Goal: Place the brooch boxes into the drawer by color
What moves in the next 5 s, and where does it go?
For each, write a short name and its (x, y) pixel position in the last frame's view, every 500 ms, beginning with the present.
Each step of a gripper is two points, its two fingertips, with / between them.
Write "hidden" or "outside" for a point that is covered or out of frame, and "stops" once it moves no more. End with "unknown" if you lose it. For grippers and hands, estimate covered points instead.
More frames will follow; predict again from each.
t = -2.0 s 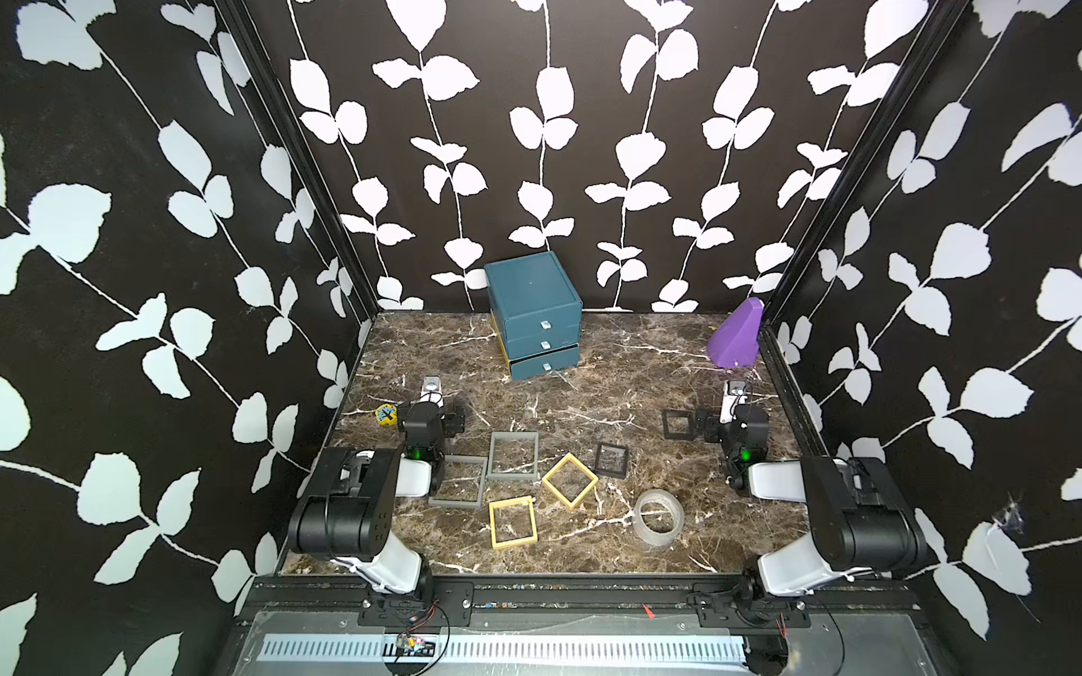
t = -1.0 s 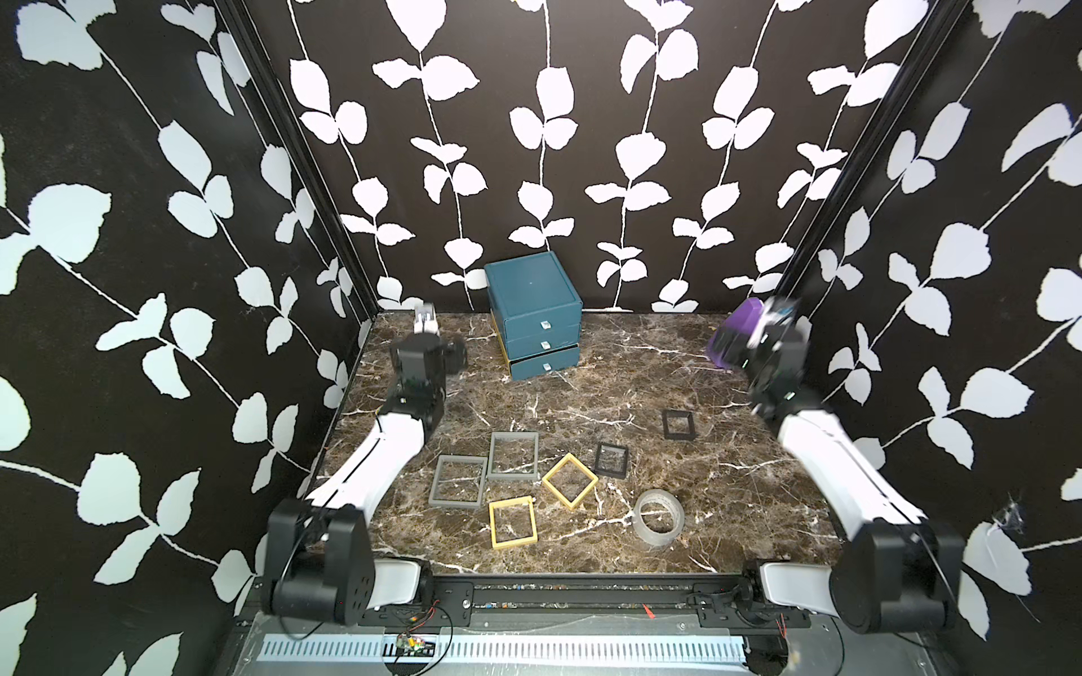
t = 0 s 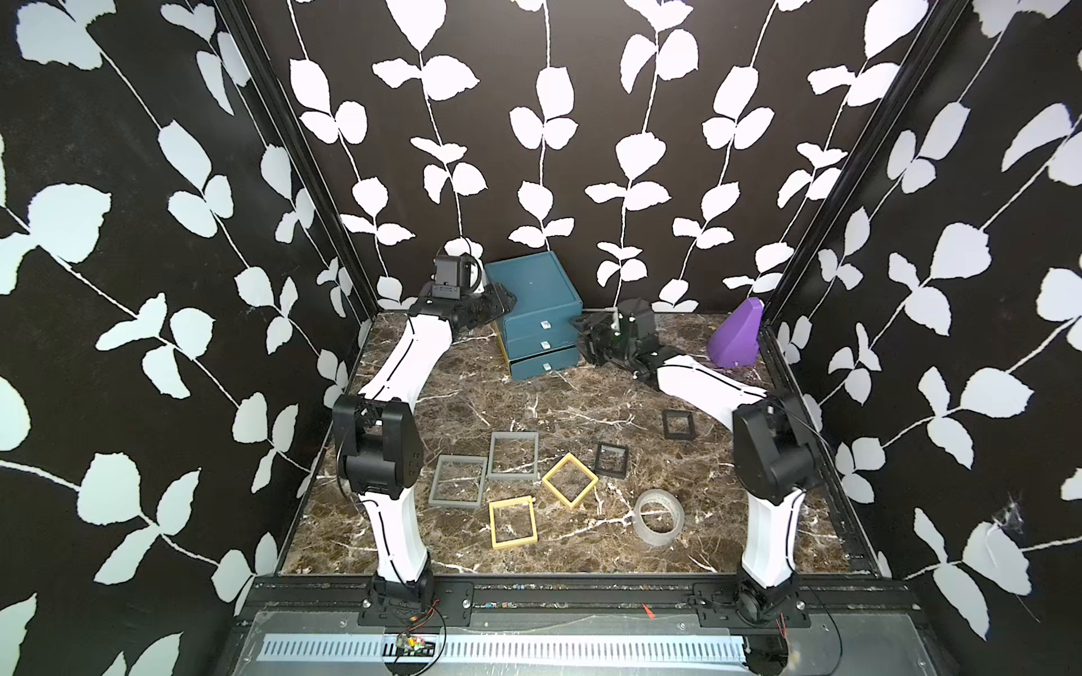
teal drawer with white pull tab: (536, 303) (536, 303) (540, 310) (551, 329) (557, 340) stops
robot's left gripper: (498, 308)/(514, 300) (502, 316)/(514, 310) (503, 315)/(514, 310) (504, 315)/(515, 310) (504, 316)/(515, 311) (499, 319)/(517, 312) (476, 324)/(495, 317) (465, 412)/(481, 408) (471, 454)/(484, 451) (483, 448)/(494, 448) (487, 449)/(495, 449)
robot's right gripper: (569, 322)/(572, 341) (544, 318)/(546, 329) (546, 325)/(546, 325) (566, 353)/(566, 353) (574, 367)/(574, 367) (576, 362)/(581, 383) (608, 344)/(621, 360) (637, 403)/(654, 404) (649, 424)/(666, 423) (648, 425)/(664, 425) (638, 425)/(651, 424)

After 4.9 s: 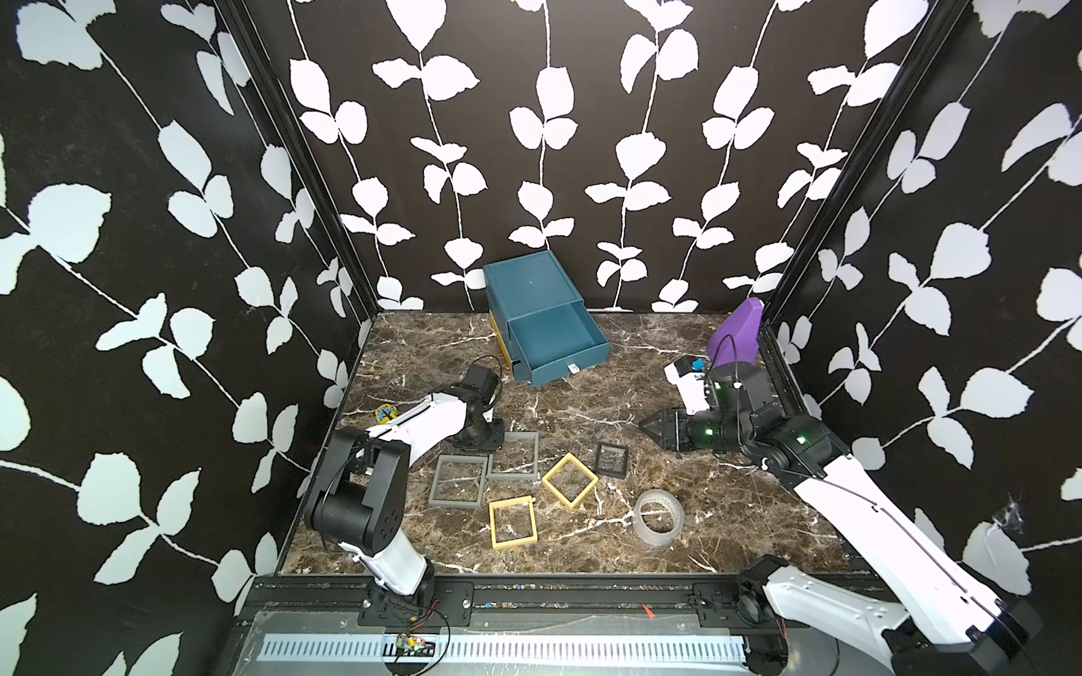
grey square brooch box: (512, 456) (512, 456) (512, 456) (508, 443) (503, 417) (511, 353) (538, 330) (555, 332) (556, 336) (558, 345) (558, 345)
robot's left gripper: (487, 449)/(495, 449) (491, 453)/(496, 453) (494, 452)/(494, 452) (491, 444)/(491, 444) (479, 414)/(479, 414) (477, 360)/(477, 360) (520, 330)/(520, 330) (533, 335)/(533, 335) (534, 339)/(534, 339) (531, 337)/(540, 333) (501, 327)/(517, 319)
robot's right gripper: (638, 425)/(652, 425) (632, 423)/(645, 423) (626, 418)/(637, 419) (621, 408)/(631, 410) (618, 396)/(627, 398) (621, 356)/(630, 359) (627, 333)/(637, 337) (628, 329)/(639, 333) (628, 328)/(639, 333) (623, 330)/(634, 335) (613, 349)/(625, 351)

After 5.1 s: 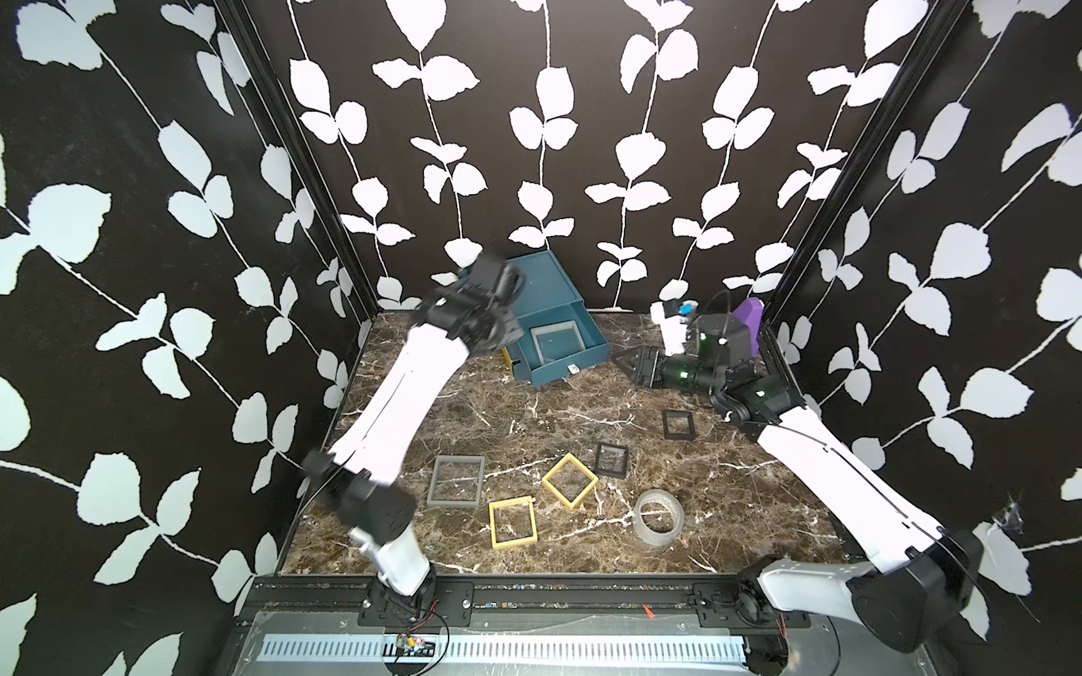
grey square brooch box: (456, 482) (456, 482) (456, 482) (456, 482) (456, 482) (456, 481) (453, 477) (460, 401) (507, 330) (552, 333) (557, 336)
robot's left gripper: (488, 339)/(503, 331) (438, 483)/(451, 475) (466, 485)/(474, 482) (472, 493)/(484, 493) (475, 493)/(482, 493) (478, 493)/(481, 493) (478, 487)/(478, 487) (488, 405)/(489, 405) (535, 334)/(535, 334) (577, 335)/(577, 335) (583, 337)/(583, 337)
robot's right gripper: (610, 359)/(622, 360) (595, 412)/(607, 410) (597, 421)/(609, 418) (598, 424)/(610, 421) (598, 425)/(610, 422) (597, 423)/(609, 421) (596, 420)/(607, 418) (604, 372)/(616, 372) (607, 346)/(621, 348) (606, 340)/(621, 342) (609, 336)/(623, 339)

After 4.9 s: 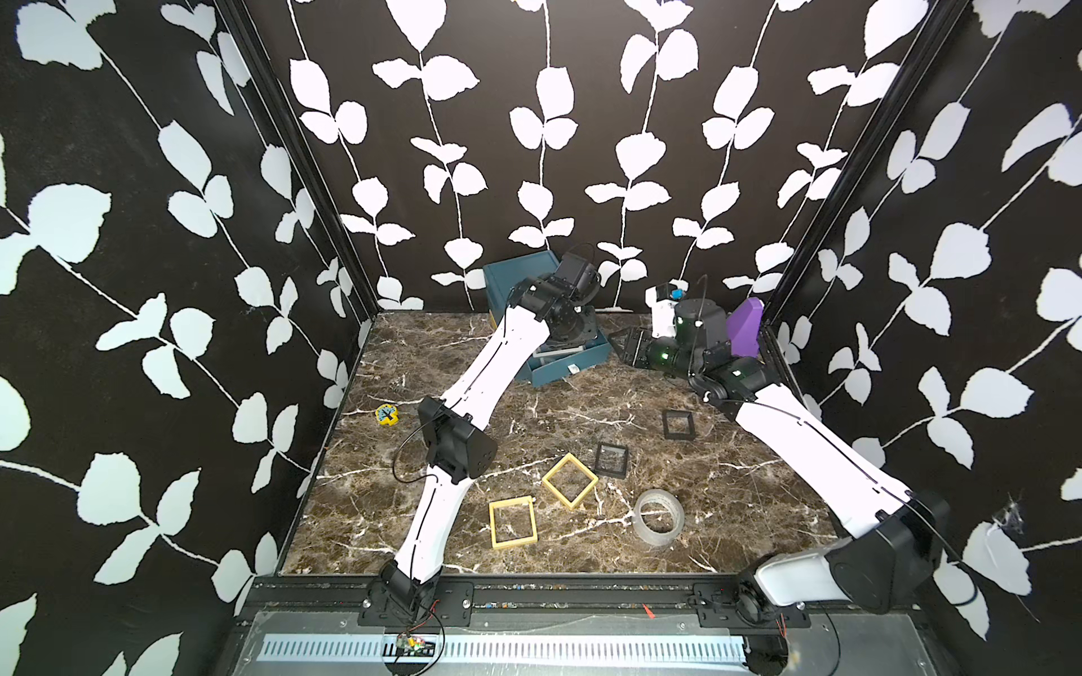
robot's left gripper: (583, 338)/(583, 338) (583, 336)/(584, 336) (582, 340)/(582, 340) (581, 337)/(581, 337) (581, 336)/(591, 332) (563, 315)/(580, 308) (492, 311)/(514, 298) (499, 316)/(514, 306) stops
robot's right gripper: (608, 337)/(622, 340) (611, 335)/(625, 339) (611, 336)/(625, 339) (611, 338)/(625, 342) (609, 339)/(624, 343) (605, 350)/(617, 356) (588, 366)/(595, 379) (583, 363)/(586, 378) (576, 367)/(578, 379) (572, 367)/(572, 367) (568, 349)/(568, 349)

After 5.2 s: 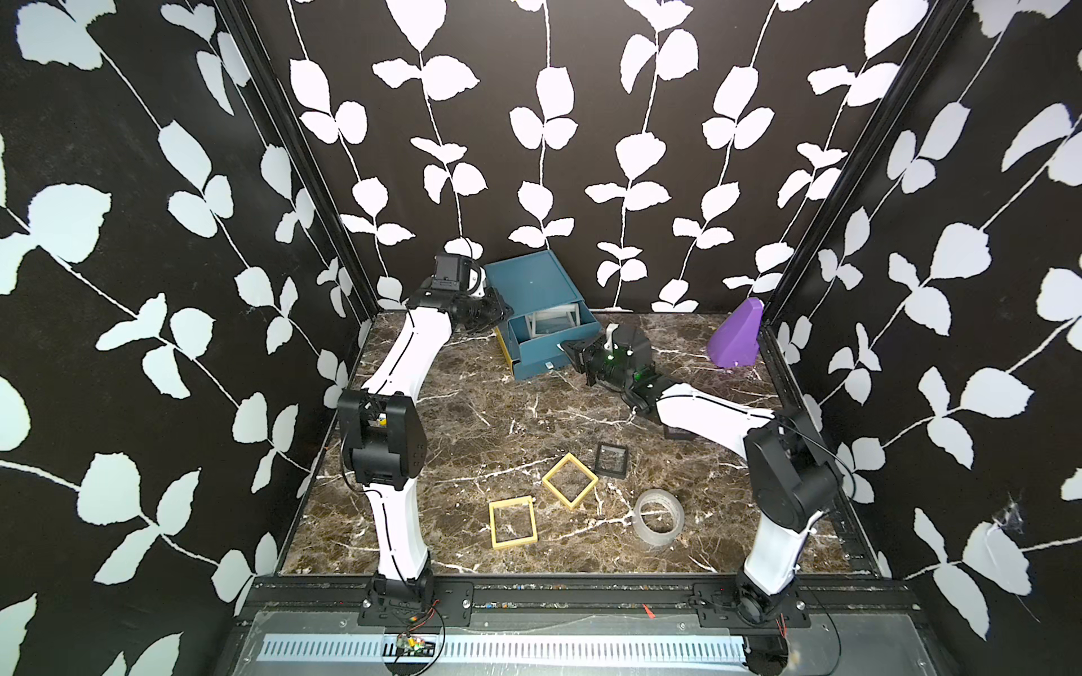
teal drawer with white pull tab: (551, 328) (541, 311) stops
teal drawer with white pull tab: (536, 323) (537, 323) (538, 323) (542, 325) (548, 328) (548, 328) (548, 328) (548, 328) (548, 329) (549, 332) (558, 349)
robot's right gripper: (562, 345)/(562, 345) (552, 332)/(552, 332) (548, 321)/(548, 321) (550, 321)/(553, 337) (553, 332)/(556, 350) (574, 338)/(576, 357) (561, 349)/(563, 363) (555, 343)/(557, 352) (556, 345)/(557, 355) (557, 351)/(557, 351) (569, 376)/(569, 376)

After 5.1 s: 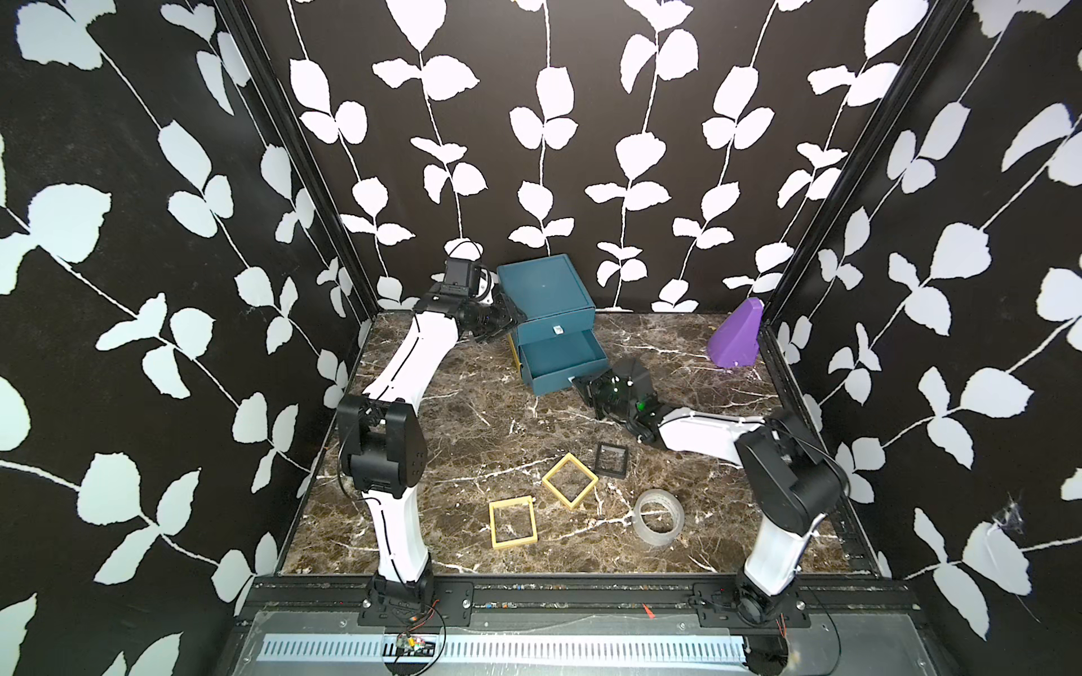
teal drawer with white pull tab: (560, 353) (565, 367) (567, 373) stops
robot's left gripper: (510, 328)/(525, 318) (511, 327)/(525, 317) (511, 327)/(525, 317) (507, 328)/(525, 316) (491, 319)/(512, 308) (542, 400)/(566, 398) (582, 413)/(604, 412) (588, 411)/(610, 410) (588, 408)/(610, 408) (587, 408)/(609, 408) (559, 395)/(581, 392)
robot's right gripper: (573, 382)/(573, 382) (577, 398)/(577, 398) (581, 404)/(581, 404) (584, 400)/(590, 417) (619, 377)/(638, 403) (678, 412)/(721, 423) (677, 431)/(719, 437) (666, 430)/(704, 434) (662, 424)/(697, 427) (665, 425)/(692, 428) (649, 400)/(677, 399)

